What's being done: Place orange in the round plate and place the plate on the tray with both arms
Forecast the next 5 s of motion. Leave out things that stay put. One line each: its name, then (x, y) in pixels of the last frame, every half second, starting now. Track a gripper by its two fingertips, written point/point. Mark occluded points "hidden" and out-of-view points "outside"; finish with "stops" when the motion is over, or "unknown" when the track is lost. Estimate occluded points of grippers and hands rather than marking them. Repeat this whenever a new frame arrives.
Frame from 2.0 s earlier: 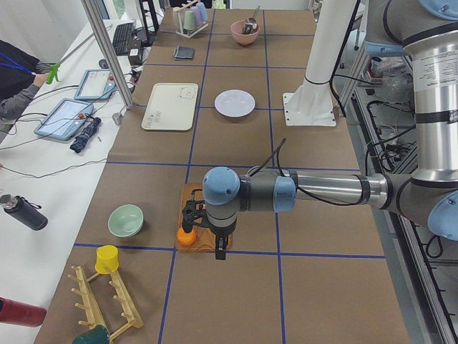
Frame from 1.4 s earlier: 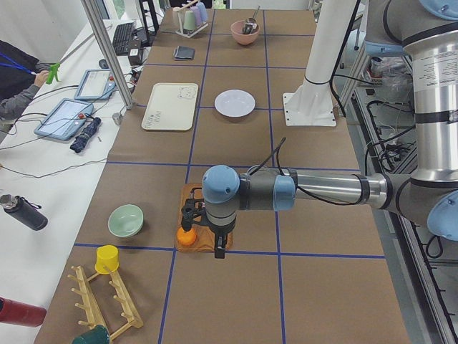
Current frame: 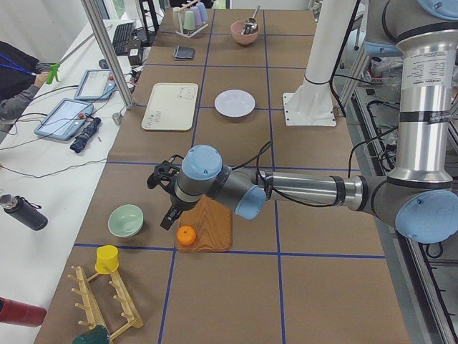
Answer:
orange: (187, 236) (187, 236) (187, 236) (187, 236) (185, 216) (184, 193) (182, 170) (200, 137) (218, 105) (226, 98) (230, 102)
robot's left gripper: (168, 225)/(184, 204) (176, 237)/(190, 216) (179, 239)/(191, 220) (178, 241)/(190, 223) (181, 243)/(192, 225) (181, 227)/(190, 214) (180, 171)/(185, 157) (199, 121)/(201, 110) (219, 102)/(218, 93) (230, 105)/(230, 97) (233, 108)/(232, 101)
robot's right gripper: (211, 7)/(209, 1) (210, 28)/(210, 22) (212, 33)/(212, 27) (212, 34)/(212, 27) (213, 34)/(212, 28) (213, 34)/(212, 28) (212, 35)/(212, 29) (210, 37)/(213, 33) stops

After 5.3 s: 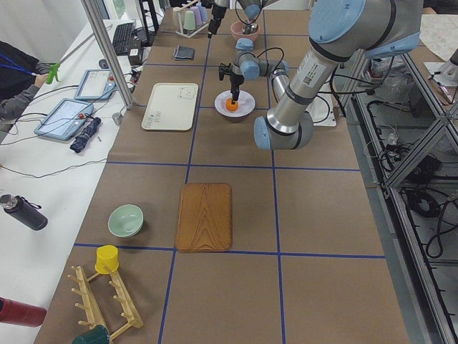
orange: (232, 105) (232, 105) (232, 105) (232, 105) (232, 105) (232, 105) (232, 105) (231, 105) (226, 105) (222, 106) (211, 104)
round white plate: (235, 103) (235, 103) (235, 103) (235, 103) (235, 103) (235, 103) (235, 103) (233, 104) (229, 103) (225, 103) (216, 100)
robot's left gripper: (232, 105)/(232, 95) (215, 103)/(217, 91) (184, 133)/(192, 120) (169, 172)/(180, 157) (170, 223)/(181, 201) (179, 251)/(189, 225) (181, 253)/(190, 226) (181, 252)/(190, 226) (182, 253)/(191, 226) (190, 250)/(198, 224) (192, 248)/(200, 222)
robot's right gripper: (209, 38)/(214, 35) (211, 39)/(216, 36) (217, 47)/(224, 48) (229, 61)/(237, 63) (238, 71)/(246, 75) (239, 86)/(246, 89) (241, 91)/(248, 93) (239, 96)/(245, 97) (239, 96)/(241, 97) (232, 90)/(232, 91) (223, 81)/(224, 82)

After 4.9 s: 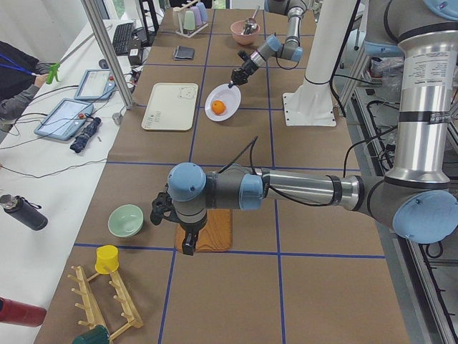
orange: (218, 107) (194, 98) (170, 96) (157, 100) (159, 101) stops
round white plate: (223, 102) (200, 94) (176, 94) (163, 97) (164, 100) (165, 102) stops
robot's left gripper: (192, 249)/(200, 222) (192, 247)/(199, 221) (190, 245)/(197, 219) (188, 243)/(195, 217) (187, 242)/(194, 216) (190, 244)/(196, 218) (200, 248)/(205, 221) (215, 252)/(218, 225) (220, 259)/(223, 231) stops
robot's right gripper: (226, 84)/(226, 85) (212, 76)/(212, 76) (183, 82)/(183, 82) (174, 87)/(174, 88) (182, 91)/(186, 94) (178, 80)/(187, 79) (175, 56)/(182, 49) (181, 27)/(182, 19) (203, 10)/(201, 4) (222, 8)/(220, 1) (230, 9)/(227, 2)

